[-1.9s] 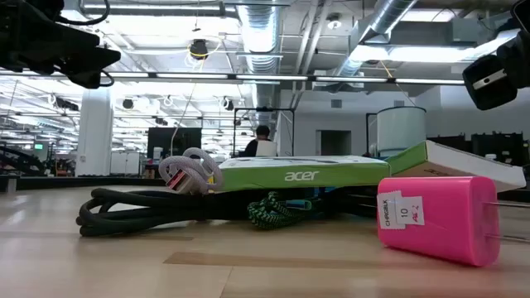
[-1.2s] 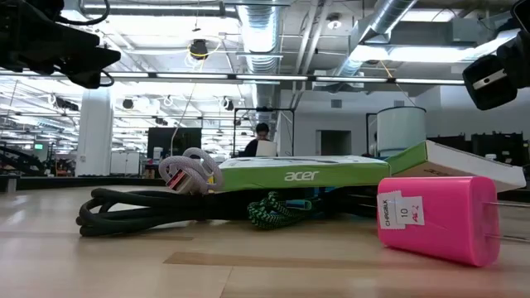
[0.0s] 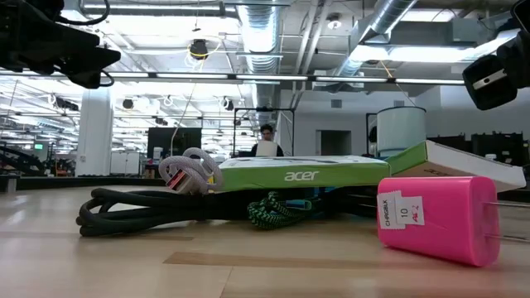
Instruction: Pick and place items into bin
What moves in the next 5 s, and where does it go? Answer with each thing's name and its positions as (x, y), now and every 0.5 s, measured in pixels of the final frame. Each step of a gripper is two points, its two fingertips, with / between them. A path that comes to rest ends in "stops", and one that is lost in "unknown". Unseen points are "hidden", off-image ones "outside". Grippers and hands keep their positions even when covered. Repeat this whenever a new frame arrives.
robot's right gripper: outside outside outside outside outside outside outside outside/(517, 4) outside/(475, 5) outside outside/(498, 16)

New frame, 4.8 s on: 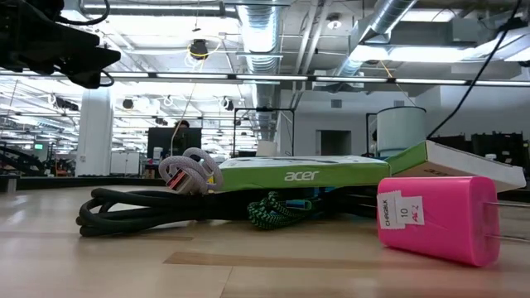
robot's right gripper: outside outside/(501, 53) outside/(520, 74) outside/(528, 92) outside/(477, 115) (506, 165)/(455, 136) (502, 176)/(451, 147) (491, 188)/(444, 160) (492, 191)/(446, 165) (487, 188)/(450, 167) (482, 185)/(453, 169)

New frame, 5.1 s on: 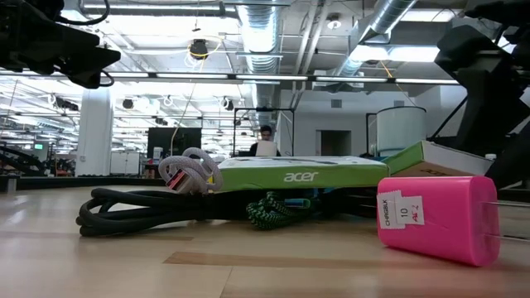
white and green Acer card reader box: (443, 168) (441, 168) (436, 168) (437, 170) (432, 162) (428, 154) (430, 155) (431, 156) (428, 151) (415, 137) (377, 99)
robot's left gripper: (119, 57)/(100, 45) (119, 57)/(100, 45) (119, 57)/(100, 45) (119, 57)/(100, 45) (119, 57)/(100, 45) (119, 57)/(100, 45) (119, 57)/(100, 45) (119, 57)/(100, 45) (119, 56)/(101, 46) (119, 57)/(101, 42) (122, 50)/(105, 33)
robot's right gripper: (481, 185)/(453, 169) (478, 183)/(454, 170) (472, 180)/(453, 169) (473, 181)/(455, 170) (470, 162)/(454, 152) (463, 145)/(454, 140) (464, 146)/(456, 141) (465, 146)/(457, 141) (465, 143)/(457, 139) (452, 111)/(445, 108) (406, 61)/(402, 58)

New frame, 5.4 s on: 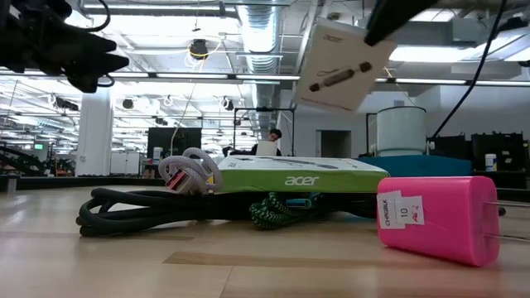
white and green Acer card reader box: (344, 66) (313, 51) (282, 36) (281, 35) (285, 36) (287, 38) (282, 34) (271, 27) (261, 21) stops
robot's left gripper: (129, 61)/(118, 49) (140, 61)/(133, 58) (177, 51)/(171, 52) (230, 55)/(226, 62) (250, 58)/(250, 66) (250, 58)/(250, 66) (249, 62)/(248, 70) (254, 52)/(253, 59) stops
robot's right gripper: (365, 44)/(363, 42) (323, 14)/(322, 15) (302, 7)/(302, 9) (300, 6)/(299, 8) (301, 6)/(300, 8) (303, 6)/(303, 9) (301, 1)/(301, 3) outside outside stops

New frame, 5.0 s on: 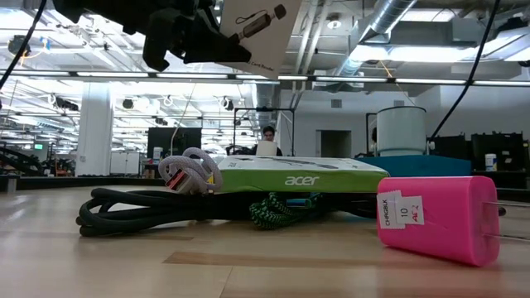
white and green Acer card reader box: (260, 22) (259, 25) (249, 46) (210, 46) (217, 85) (220, 124) (218, 138) (218, 138) (217, 141) (215, 162) hidden
robot's left gripper: (253, 55)/(253, 56) (252, 57)/(252, 58) (235, 72)/(235, 74) (199, 65)/(199, 66) (207, 91)/(206, 92) (204, 135)/(203, 136) (203, 140)/(202, 141) stops
robot's right gripper: outside outside/(296, 1) (351, 27)/(345, 26) (368, 37)/(362, 34) (363, 44)/(359, 40) (367, 45)/(363, 41) stops

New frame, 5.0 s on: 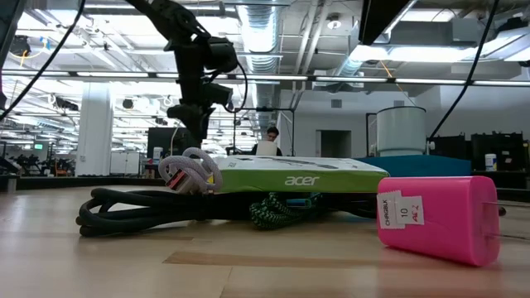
robot's left gripper: (203, 139)/(200, 142) (202, 113)/(198, 116) (192, 36)/(192, 32) (179, 25)/(177, 17) (160, 52)/(152, 43) (179, 92)/(168, 103) (194, 117)/(180, 131) (197, 126)/(175, 146) (203, 157)/(180, 176) (192, 131)/(175, 147) (184, 117)/(171, 107)
robot's right gripper: (367, 45)/(364, 41) (387, 34)/(379, 34) (399, 5)/(396, 8) outside/(441, 4) outside/(457, 12) (458, 28)/(450, 40) (453, 35)/(449, 47) (427, 48)/(430, 57) (443, 61)/(443, 69) (445, 60)/(445, 69) (433, 54)/(439, 67)

